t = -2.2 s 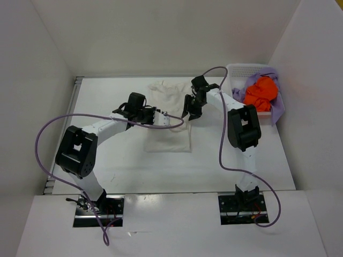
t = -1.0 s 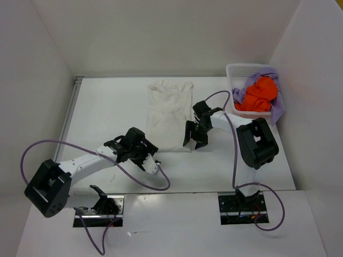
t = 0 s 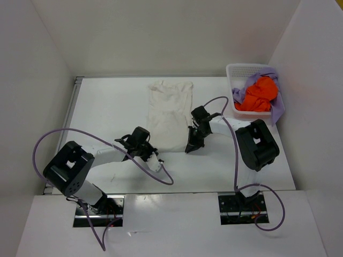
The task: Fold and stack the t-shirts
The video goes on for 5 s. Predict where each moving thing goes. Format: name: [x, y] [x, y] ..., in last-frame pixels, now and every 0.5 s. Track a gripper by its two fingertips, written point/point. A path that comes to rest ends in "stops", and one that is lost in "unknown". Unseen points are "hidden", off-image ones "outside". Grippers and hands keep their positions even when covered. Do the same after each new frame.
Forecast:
white t-shirt: [169, 117] [168, 125] [168, 133] [169, 136] [170, 131] [171, 127] [171, 126] [171, 126] [167, 124] [143, 115] [120, 105]
robot's left gripper: [152, 148]/[152, 148] [152, 150]/[152, 150] [150, 160]/[150, 160] [146, 129]/[146, 129] [154, 110]/[154, 110] [156, 106]/[156, 107] [141, 90]/[152, 101] [142, 124]/[152, 125] [148, 127]/[155, 128] [150, 126]/[150, 126] [105, 104]/[105, 104]
robot's right gripper: [186, 152]/[186, 152] [188, 152]/[188, 152] [185, 164]/[185, 164] [189, 133]/[189, 133] [193, 119]/[193, 119] [191, 113]/[191, 113] [191, 97]/[202, 102] [191, 108]/[204, 112] [196, 104]/[209, 109] [200, 98]/[213, 103] [199, 93]/[213, 98]

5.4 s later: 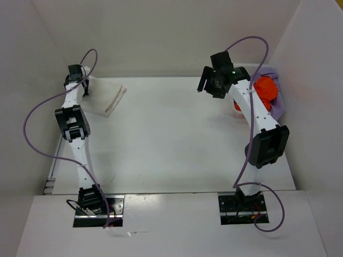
orange t-shirt: [259, 96] [259, 96] [259, 96] [259, 96] [259, 96] [259, 96] [258, 96] [252, 94] [241, 91] [236, 87] [151, 115]
robot's left gripper: [82, 94]/[82, 94] [74, 92]/[74, 92] [63, 91]/[79, 90] [83, 73]/[100, 77] [94, 82]/[109, 86] [145, 104]/[157, 111] [144, 117]/[157, 127] [143, 116]/[156, 126] [138, 108]/[152, 118] [114, 90]/[131, 98] [90, 85]/[110, 91]
robot's right gripper: [199, 91]/[212, 96] [198, 86]/[211, 90] [200, 87]/[214, 90] [207, 91]/[221, 95] [218, 90]/[232, 96] [253, 86]/[268, 95] [255, 94]/[269, 103] [264, 92]/[264, 92] [263, 41]/[263, 41] [216, 37]/[216, 37] [181, 48]/[203, 54]

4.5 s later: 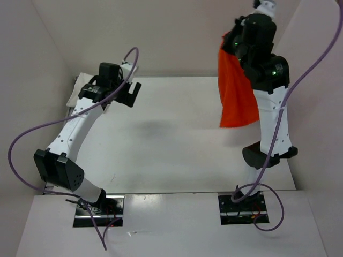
orange t-shirt: [240, 86] [153, 114] [141, 127] [141, 127] [141, 127] [141, 127] [144, 129] [147, 132] [151, 135] [162, 127] [176, 113]
robot's left gripper: [117, 91]/[134, 99] [90, 85]/[110, 91] [112, 113]/[126, 122] [115, 124]/[129, 133] [113, 130]/[127, 139] [111, 136]/[125, 145] [121, 145]/[122, 146] [125, 122]/[126, 123] [111, 120]/[125, 129] [111, 130]/[125, 140] [124, 117]/[137, 130]
robot's right gripper: [225, 36]/[225, 36] [181, 44]/[203, 51] [186, 65]/[207, 69] [201, 107]/[222, 109] [177, 111]/[195, 110] [167, 118]/[183, 116] [173, 124]/[173, 124] [158, 158]/[174, 152] [176, 139]/[193, 141] [186, 148]/[186, 148] [182, 82]/[182, 82]

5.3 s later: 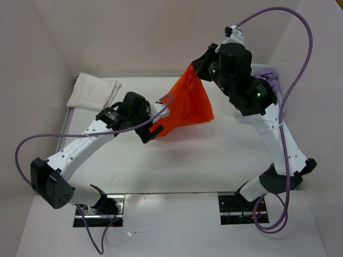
orange t-shirt: [185, 104] [192, 107] [199, 109] [204, 108] [209, 107] [192, 104] [172, 115] [169, 142] [169, 142] [169, 143] [167, 141]
robot's left gripper: [147, 121]/[155, 137] [158, 128]/[167, 143] [166, 114]/[179, 125] [183, 130]/[192, 142] [186, 133]/[191, 138] [154, 109]/[154, 109] [138, 133]/[139, 134] [132, 118]/[138, 125] [140, 151]/[144, 164] [143, 153]/[145, 160] [139, 139]/[139, 139]
robot's right gripper: [193, 62]/[193, 62] [190, 48]/[190, 48] [204, 53]/[204, 53] [226, 50]/[226, 50] [226, 52]/[226, 52] [236, 57]/[236, 57] [223, 87]/[223, 87] [203, 102]/[203, 102] [201, 106]/[201, 106] [203, 106]/[203, 106] [214, 102]/[214, 102]

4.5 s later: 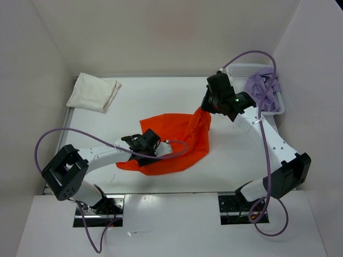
orange t-shirt: [169, 143] [167, 141] [177, 116] [189, 123] [186, 133] [188, 136] [188, 136] [189, 136] [187, 135] [183, 129] [178, 124]
robot's left gripper: [143, 152]/[145, 162] [140, 143]/[140, 143] [130, 114]/[130, 114] [123, 104]/[123, 104] [135, 98]/[141, 103] [121, 124]/[130, 134] [126, 151]/[131, 164] [132, 152]/[132, 153] [128, 148]/[128, 148] [120, 142]/[120, 142] [122, 145]/[122, 145]
robot's right gripper: [203, 106]/[203, 106] [213, 103]/[213, 103] [240, 74]/[240, 74] [275, 64]/[275, 64] [202, 69]/[218, 73] [209, 106]/[227, 111] [206, 154]/[221, 165] [205, 162]/[219, 173] [200, 175]/[214, 184] [196, 149]/[198, 149] [193, 146]/[207, 154]

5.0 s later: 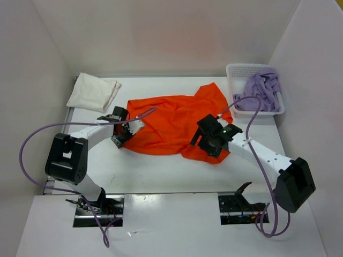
orange t-shirt: [178, 124] [178, 124] [179, 117] [170, 88] [168, 118] [166, 133] stops
robot's left gripper: [122, 145]/[122, 145] [122, 145]/[122, 145] [120, 124]/[120, 124] [110, 90]/[110, 90] [112, 156]/[113, 158] [106, 157]/[108, 161] [108, 146]/[113, 155] [111, 142]/[117, 151] stops
robot's right gripper: [193, 146]/[207, 154] [204, 156]/[218, 167] [206, 126]/[206, 126] [222, 82]/[222, 82] [208, 154]/[208, 154] [200, 158]/[211, 163] [197, 155]/[208, 161] [177, 129]/[188, 133] [203, 150]/[209, 155] [203, 163]/[212, 168] [197, 153]/[206, 158]

